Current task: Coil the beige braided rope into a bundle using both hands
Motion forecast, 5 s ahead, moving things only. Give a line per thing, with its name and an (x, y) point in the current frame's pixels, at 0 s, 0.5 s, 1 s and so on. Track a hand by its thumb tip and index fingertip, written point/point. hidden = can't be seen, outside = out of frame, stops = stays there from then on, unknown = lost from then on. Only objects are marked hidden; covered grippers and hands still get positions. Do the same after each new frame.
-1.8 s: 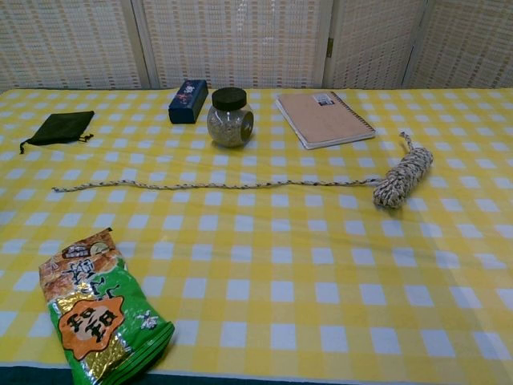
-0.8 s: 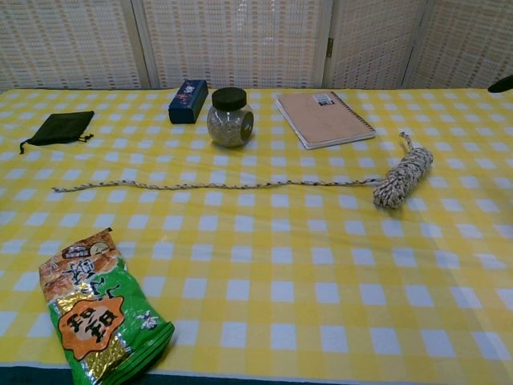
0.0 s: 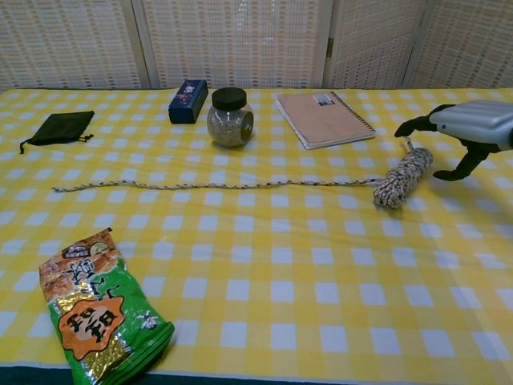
beige braided rope: (388, 183) (391, 184) (392, 185) (386, 173) (384, 151) (393, 135) (390, 140) (390, 146) (390, 149) (389, 147) (359, 135)
left robot hand: outside outside outside (0, 133)/(3, 106) (48, 146)/(59, 120) (88, 168)/(100, 149) (104, 185)/(110, 172) (101, 190)/(105, 179) (100, 188)/(102, 181) (98, 178)/(100, 175) (110, 120)/(113, 118)
right robot hand: (434, 174)/(395, 136) (426, 180)/(406, 161) (425, 184)/(410, 165) (420, 172)/(407, 152) (420, 150)/(409, 129) (431, 136)/(422, 113) (427, 140)/(418, 117) (425, 146)/(416, 124) (426, 149)/(417, 127) (424, 148)/(416, 126) (393, 143)/(385, 117)

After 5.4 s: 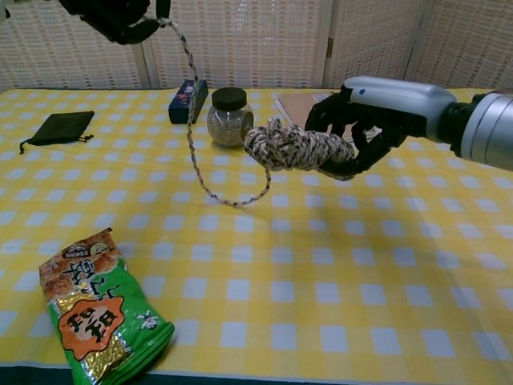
beige braided rope: (281, 147) (212, 158) (193, 165) (219, 120) (273, 76) (323, 43) (332, 42) (300, 73) (255, 114) (228, 130) (264, 90)
left robot hand: (159, 23)/(163, 20) (220, 0)/(229, 0) (235, 10)/(241, 9) (251, 55)/(257, 54) (184, 107)/(190, 106) (108, 149)/(113, 147) (92, 142)/(95, 139) (124, 106)/(129, 103) (188, 66)/(193, 64) (259, 52)/(264, 50) (238, 66)/(244, 62)
right robot hand: (319, 165)/(309, 135) (241, 181)/(236, 148) (219, 191)/(219, 157) (223, 141)/(238, 113) (269, 85)/(287, 65) (318, 39)/(335, 27) (333, 38)/(348, 22) (311, 85)/(321, 50) (277, 142)/(278, 98) (247, 160)/(252, 122) (266, 112)/(282, 91)

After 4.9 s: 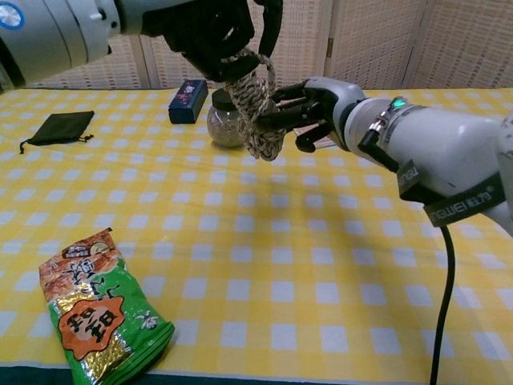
beige braided rope: (250, 100) (311, 57) (335, 55) (321, 63) (278, 98) (233, 128) (200, 132) (204, 111) (223, 83) (234, 46) (264, 44)
left robot hand: (258, 60)/(264, 57) (164, 88)/(169, 84) (108, 108)/(112, 105) (113, 102)/(117, 99) (148, 75)/(152, 73) (190, 55)/(194, 52) (227, 57)/(232, 55) (243, 73)/(248, 70) (240, 94)/(245, 90) (212, 107)/(216, 103) (174, 95)/(183, 87)
right robot hand: (256, 123)/(270, 98) (306, 79)/(325, 67) (331, 71)/(349, 57) (321, 85)/(337, 59) (292, 133)/(298, 91) (260, 162)/(256, 117) (222, 162)/(227, 126) (216, 137)/(230, 110) (225, 103)/(243, 84) (227, 66)/(246, 57) (254, 55)/(277, 46)

